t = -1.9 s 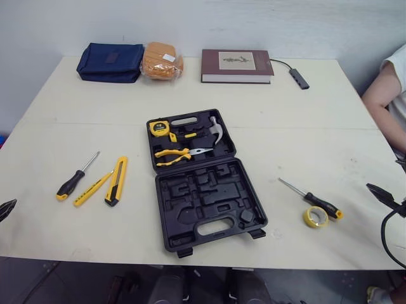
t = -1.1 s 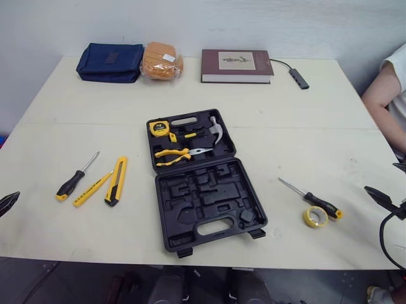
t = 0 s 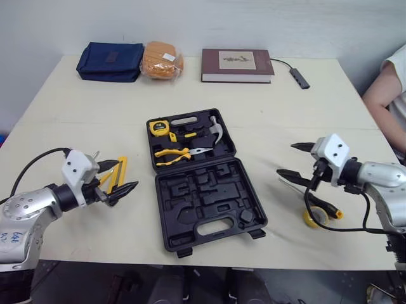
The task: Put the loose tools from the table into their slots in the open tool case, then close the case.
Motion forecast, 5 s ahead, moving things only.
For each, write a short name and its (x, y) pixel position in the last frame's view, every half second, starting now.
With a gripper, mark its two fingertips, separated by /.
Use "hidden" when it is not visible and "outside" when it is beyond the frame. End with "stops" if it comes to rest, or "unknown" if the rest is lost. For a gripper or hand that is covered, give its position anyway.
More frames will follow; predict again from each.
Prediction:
black plastic tool case: (203, 179) (204, 179) (205, 179) (206, 182) (208, 188) (208, 190) (209, 192) (209, 193) (207, 193) stops
black and yellow screwdriver: (76, 179) (77, 177) (79, 176) (84, 173) (87, 171) (84, 173) (81, 175) (79, 176) (77, 178) (74, 179) (74, 179)
black and yellow screwdriver: (313, 199) (314, 200) (316, 201) (321, 203) (324, 204) (321, 203) (319, 202) (318, 203) (315, 201) (313, 200) (313, 200)
yellow voltage tester pen: (93, 189) (94, 187) (95, 186) (100, 183) (103, 182) (101, 184) (98, 186) (96, 187) (93, 189) (91, 190) (90, 190)
yellow tape roll: (315, 217) (316, 218) (318, 219) (321, 221) (324, 223) (322, 222) (320, 221) (320, 221) (317, 219) stops
left gripper: (119, 161)/(138, 182) (145, 173)/(151, 181) (158, 174)/(159, 177) (163, 169)/(164, 172) (150, 168)/(153, 171) (109, 167)/(115, 173) (67, 166)/(78, 175) outside (4, 198)/(6, 200) (19, 192)/(26, 196) (44, 182)/(59, 188)
right gripper: (291, 146)/(277, 171) (260, 152)/(254, 161) (244, 155)/(242, 158) (244, 163)/(243, 165) (267, 173)/(264, 178) (307, 175)/(300, 186) (348, 177)/(336, 194) outside (405, 193)/(391, 218) (373, 184)/(358, 213) (318, 168)/(304, 205)

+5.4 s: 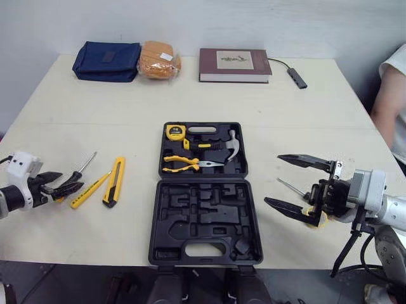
black and yellow screwdriver: (73, 180) (80, 176) (104, 161) (133, 150) (179, 168) (197, 186) (193, 186) (196, 186) (197, 186) (195, 186) (193, 186)
yellow voltage tester pen: (89, 191) (89, 191) (91, 189) (92, 188) (91, 189) (93, 188) stops
left gripper: (63, 174)/(84, 183) (74, 172)/(92, 182) (99, 160)/(110, 170) (127, 151)/(132, 161) (169, 166)/(170, 178) (189, 182)/(186, 191) (185, 182)/(183, 192) (189, 182)/(187, 192) (191, 181)/(189, 191) (201, 172)/(201, 181) (212, 164)/(213, 170)
right gripper: (277, 156)/(264, 199) (278, 157)/(265, 199) (284, 158)/(272, 200) (288, 161)/(277, 202) (287, 167)/(277, 207) (287, 167)/(276, 206) (287, 170)/(276, 208) stops

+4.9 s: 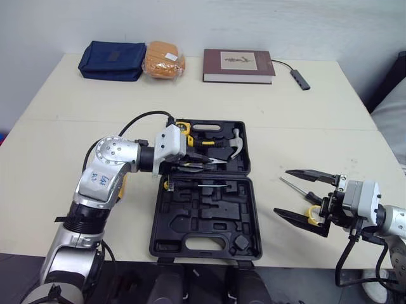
black plastic tool case: (206, 189) (206, 189) (205, 190) (205, 192) (204, 193) (203, 193) (204, 193) (198, 193) stops
black and yellow screwdriver: (193, 186) (193, 186) (191, 187) (191, 189) (190, 190) (189, 190) (190, 190) (184, 191) stops
black and yellow screwdriver: (315, 199) (315, 199) (313, 199) (311, 200) (311, 200) (312, 200) (312, 200) (306, 196) stops
yellow voltage tester pen: (95, 186) (95, 186) (94, 188) (97, 191) (94, 193) (90, 193) (91, 193) (84, 198) stops
yellow tape roll: (317, 216) (317, 216) (315, 216) (314, 216) (313, 217) (314, 218) (315, 218) (308, 214) stops
left gripper: (213, 161)/(214, 168) (202, 181)/(201, 185) (200, 183)/(199, 187) (199, 186)/(198, 189) (181, 175)/(182, 182) (123, 169)/(134, 180) (8, 198)/(32, 211) (0, 199)/(21, 211) (62, 185)/(78, 206) (154, 169)/(162, 205) (183, 182)/(183, 221)
right gripper: (285, 172)/(273, 210) (287, 172)/(274, 209) (287, 172)/(274, 209) (286, 173)/(274, 209) (303, 175)/(288, 210) (345, 183)/(323, 213) (405, 209)/(390, 230) outside outside (349, 203)/(334, 229) (335, 196)/(324, 221)

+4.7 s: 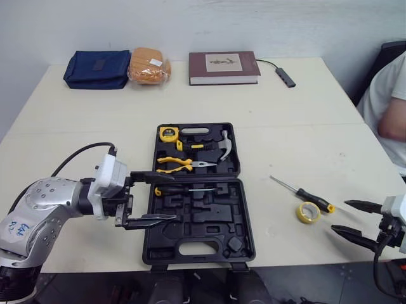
black and yellow screwdriver: (305, 194) (306, 195) (305, 193) (305, 180) (253, 190) (212, 198) (207, 195) (209, 198) (204, 199) (207, 197) (207, 196)
yellow tape roll: (308, 212) (309, 213) (303, 210) (302, 209) (305, 210) (305, 210) (303, 208) stops
left gripper: (175, 179)/(177, 217) (188, 184)/(188, 224) (191, 188)/(190, 229) (193, 185)/(190, 227) (166, 189)/(165, 227) (146, 193)/(147, 229) (148, 199)/(151, 235) (148, 197)/(151, 232) stops
right gripper: (344, 201)/(331, 227) (330, 193)/(319, 217) (320, 191)/(315, 207) (320, 182)/(314, 194) (268, 186)/(267, 200) (222, 192)/(224, 205) (208, 192)/(210, 201) (208, 195)/(210, 205) (205, 196)/(207, 205) (211, 188)/(215, 209) (209, 183)/(212, 207)

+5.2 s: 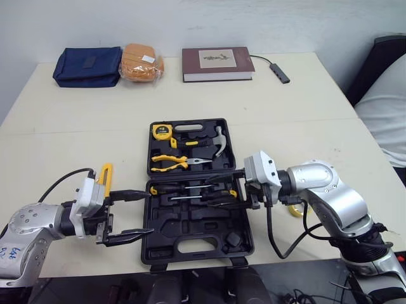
black plastic tool case: (194, 189) (194, 189) (194, 189) (194, 190) (193, 191) (193, 191) (196, 191) (195, 190) (197, 190) (203, 190) (203, 189)
black and yellow screwdriver: (180, 189) (180, 189) (180, 189) (180, 189) (180, 189) (179, 190) (181, 189) (180, 189) (182, 189) (189, 187) (189, 187)
black and yellow screwdriver: (207, 196) (207, 196) (207, 196) (207, 196) (207, 197) (206, 198) (209, 198) (208, 198) (210, 198) (216, 198) (216, 197)
yellow voltage tester pen: (79, 199) (79, 199) (79, 199) (80, 199) (80, 199) (79, 200) (80, 199) (78, 200) (82, 198) (91, 192) (91, 192)
yellow tape roll: (300, 206) (300, 206) (300, 206) (299, 207) (298, 208) (297, 209) (301, 210) (299, 209) (301, 211) (309, 215) (309, 214)
left gripper: (152, 194)/(154, 230) (152, 192)/(154, 227) (153, 192)/(155, 227) (154, 192)/(157, 227) (156, 192)/(158, 227) (146, 187)/(152, 219) (73, 187)/(92, 209) outside outside (33, 186)/(60, 198) (63, 184)/(84, 196)
right gripper: (206, 181)/(207, 205) (200, 192)/(201, 197) (198, 193)/(199, 198) (198, 193)/(199, 198) (199, 194)/(200, 199) (205, 187)/(206, 197) (286, 165)/(276, 190) outside outside (379, 159)/(348, 183) (315, 149)/(295, 189)

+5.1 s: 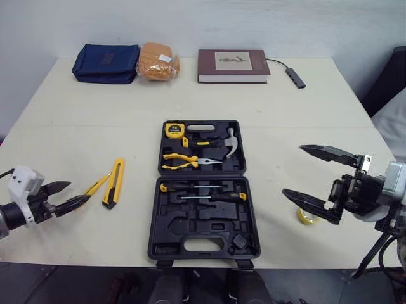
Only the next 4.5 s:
yellow voltage tester pen: (90, 192) (94, 187) (95, 186) (101, 174) (133, 171) (181, 199) (187, 203) (185, 203) (186, 203) (188, 205)
left gripper: (71, 183)/(91, 196) (81, 182)/(100, 196) (86, 183)/(97, 193) (95, 174)/(102, 180) (125, 169)/(128, 179) (171, 192)/(166, 205) (181, 198)/(179, 208) (180, 199)/(178, 208) (182, 199)/(180, 208) (190, 199)/(188, 214)
right gripper: (299, 147)/(282, 191) (272, 164)/(265, 212) (271, 166)/(264, 210) (275, 166)/(267, 209) (278, 165)/(271, 206) (278, 167)/(273, 209) (280, 172)/(274, 211) (279, 177)/(274, 216) (279, 177)/(274, 217) (279, 174)/(272, 214)

